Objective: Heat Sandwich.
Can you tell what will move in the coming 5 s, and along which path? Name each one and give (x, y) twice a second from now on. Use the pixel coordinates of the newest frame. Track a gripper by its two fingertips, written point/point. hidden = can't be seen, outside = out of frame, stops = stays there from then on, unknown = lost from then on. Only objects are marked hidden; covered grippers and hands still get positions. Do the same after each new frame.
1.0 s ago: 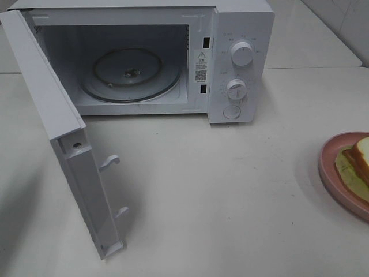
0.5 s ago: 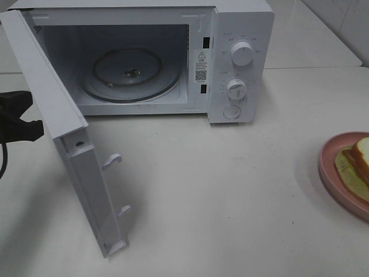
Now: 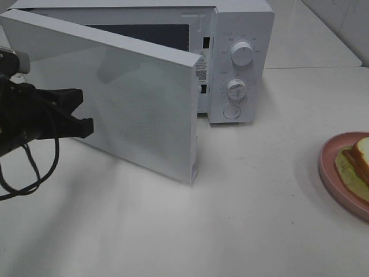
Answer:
white microwave door: (112, 96) (113, 83) (114, 71) (114, 69) stops
black robot gripper: (92, 126)/(81, 96) (135, 110)/(117, 83) (176, 94)/(153, 70) (204, 85)/(178, 62) (204, 81)/(178, 60) (205, 77)/(178, 58) (192, 112)/(169, 95) (174, 171)/(149, 164) outside outside outside

